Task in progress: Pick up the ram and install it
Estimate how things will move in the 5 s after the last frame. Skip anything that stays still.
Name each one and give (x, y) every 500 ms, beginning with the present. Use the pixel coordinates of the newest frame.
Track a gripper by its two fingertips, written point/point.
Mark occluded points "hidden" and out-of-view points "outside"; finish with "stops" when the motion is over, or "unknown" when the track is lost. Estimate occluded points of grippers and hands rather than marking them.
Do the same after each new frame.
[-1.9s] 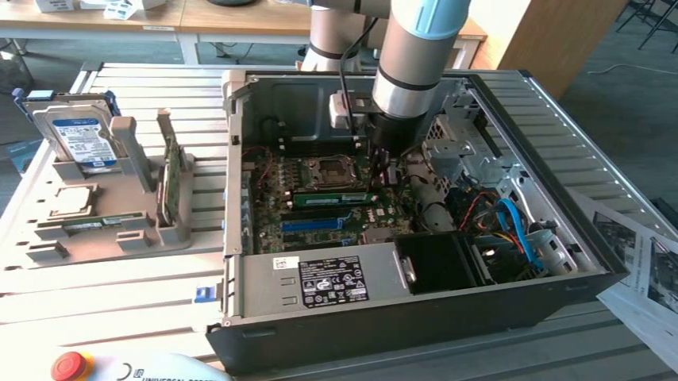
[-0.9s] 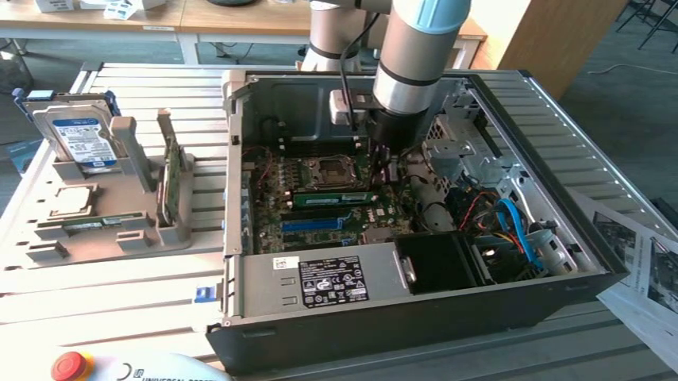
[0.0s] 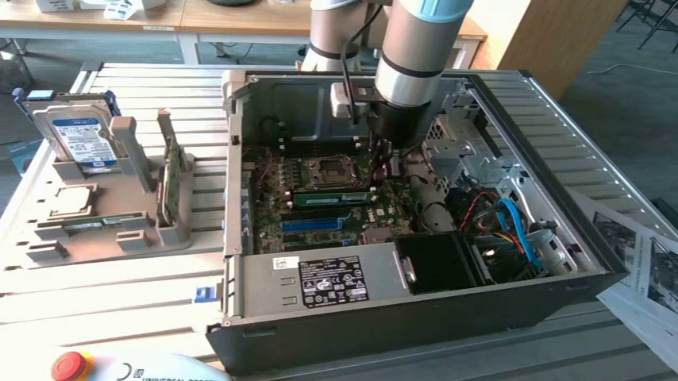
gripper: (373, 184)/(373, 184) (373, 184)/(373, 184) (370, 184)/(371, 184) (365, 184)/(365, 184) (359, 184)/(359, 185) (352, 184)/(352, 185) (345, 185)/(345, 185) (337, 185)/(337, 185) (330, 185)/(330, 185) stops

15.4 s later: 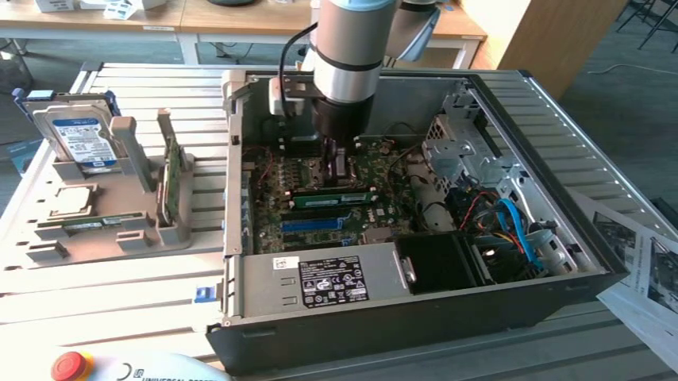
gripper: (327, 183)/(327, 184) (328, 178)/(328, 178) (328, 172)/(328, 172) (329, 166)/(329, 166) (329, 160)/(329, 160) (329, 155)/(329, 155) (330, 149)/(330, 149) (330, 143)/(330, 143) (331, 137)/(331, 137) (331, 131)/(331, 131) (332, 129)/(332, 129)

